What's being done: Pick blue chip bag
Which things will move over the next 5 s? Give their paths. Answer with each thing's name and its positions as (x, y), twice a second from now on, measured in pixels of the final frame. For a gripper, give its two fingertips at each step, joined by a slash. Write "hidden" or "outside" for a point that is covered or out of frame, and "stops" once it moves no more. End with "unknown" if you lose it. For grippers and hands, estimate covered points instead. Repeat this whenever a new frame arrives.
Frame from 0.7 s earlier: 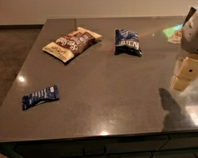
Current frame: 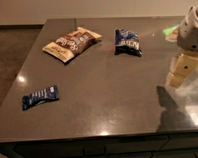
blue chip bag: (127, 42) (127, 42) (127, 42) (127, 42) (127, 42) (127, 42) (127, 42) (126, 42) (124, 41) (118, 37) (115, 32)
robot gripper: (172, 87)/(166, 39) (150, 72)/(157, 33) (140, 59)/(153, 28) (136, 51)/(151, 26) (132, 46)/(148, 26) (126, 48)/(143, 29) (121, 50)/(138, 32) (120, 49)/(130, 39) (121, 47)/(124, 44) (119, 43)/(122, 40) (117, 39)/(120, 36)

